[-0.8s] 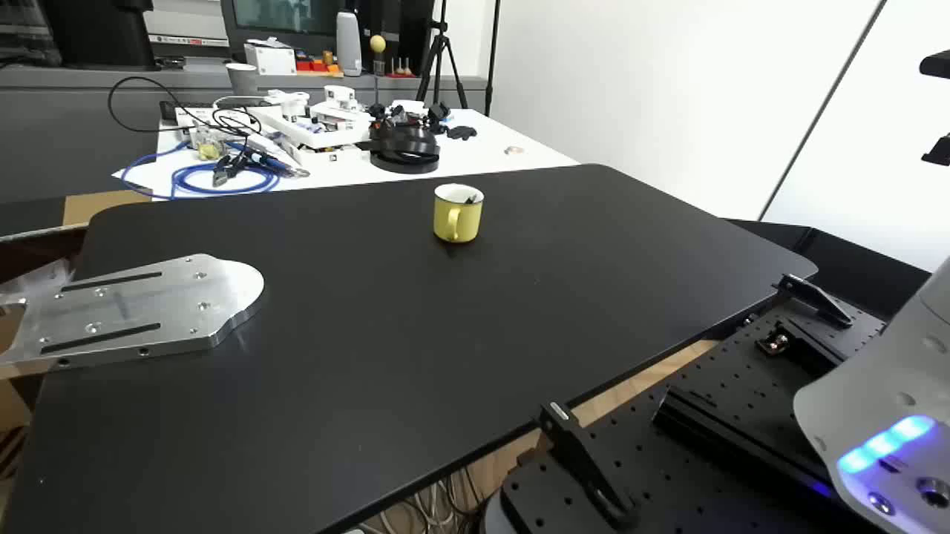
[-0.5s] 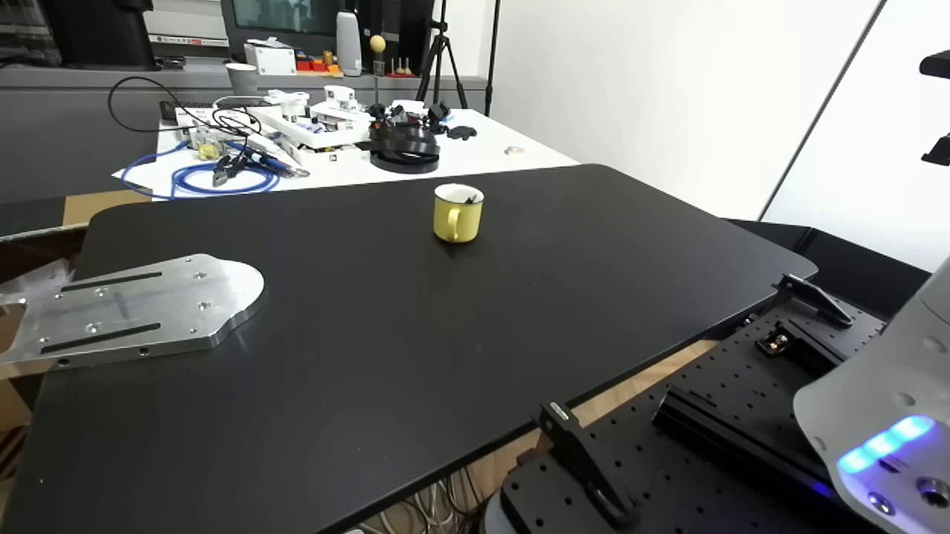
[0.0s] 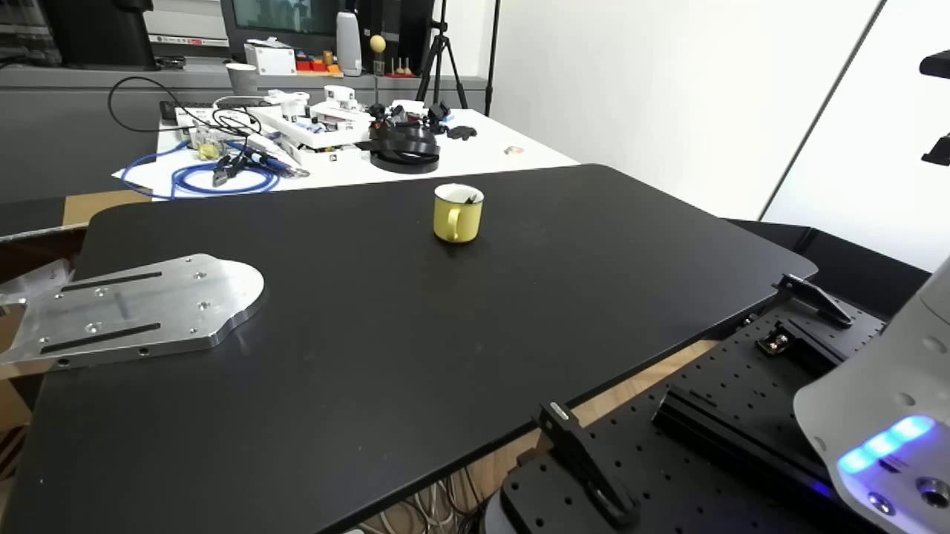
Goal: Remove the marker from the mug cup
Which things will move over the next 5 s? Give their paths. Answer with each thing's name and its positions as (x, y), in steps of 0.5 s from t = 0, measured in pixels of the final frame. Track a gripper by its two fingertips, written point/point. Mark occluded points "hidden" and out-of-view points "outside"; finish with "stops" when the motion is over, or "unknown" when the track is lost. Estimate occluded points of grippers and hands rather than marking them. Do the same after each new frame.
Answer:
gripper: outside outside outside (664, 24)/(636, 33) (596, 36)/(559, 51) (551, 42)/(510, 65) (543, 48)/(503, 72) (542, 54)/(503, 78) (525, 110)/(491, 136) (502, 127)/(468, 154) (493, 154)/(459, 178)

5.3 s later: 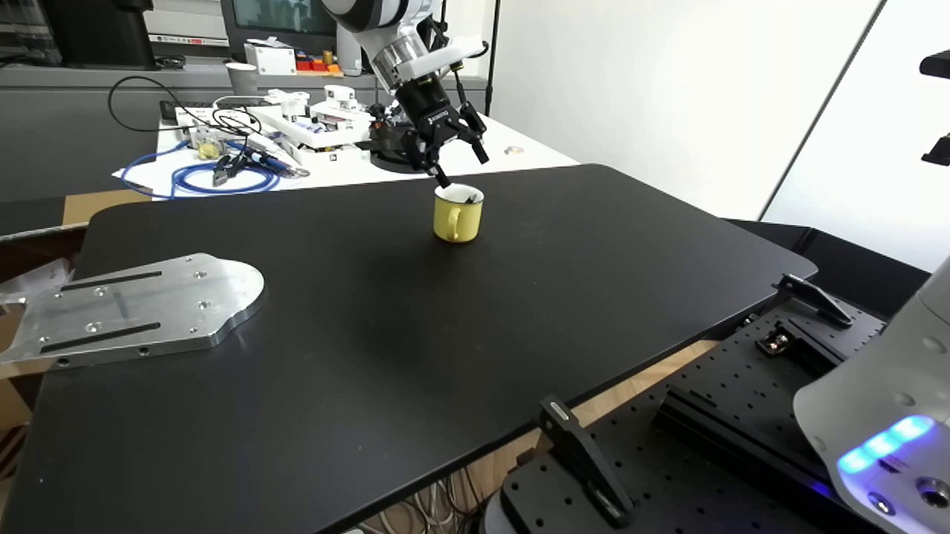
black and grey marker: (460, 215) (460, 215) (460, 215) (461, 214) (462, 202) (470, 170) (483, 132) (458, 132) (424, 159) (388, 193) (352, 227)
gripper: (484, 164)/(448, 186) (487, 176)/(450, 196) (491, 186)/(456, 204) (482, 198)/(466, 206) (476, 197)/(471, 199) (480, 157)/(475, 159) (502, 117)/(497, 119) (477, 125)/(472, 127) (409, 141)/(404, 144) (368, 194)/(362, 196) (366, 232)/(360, 235)

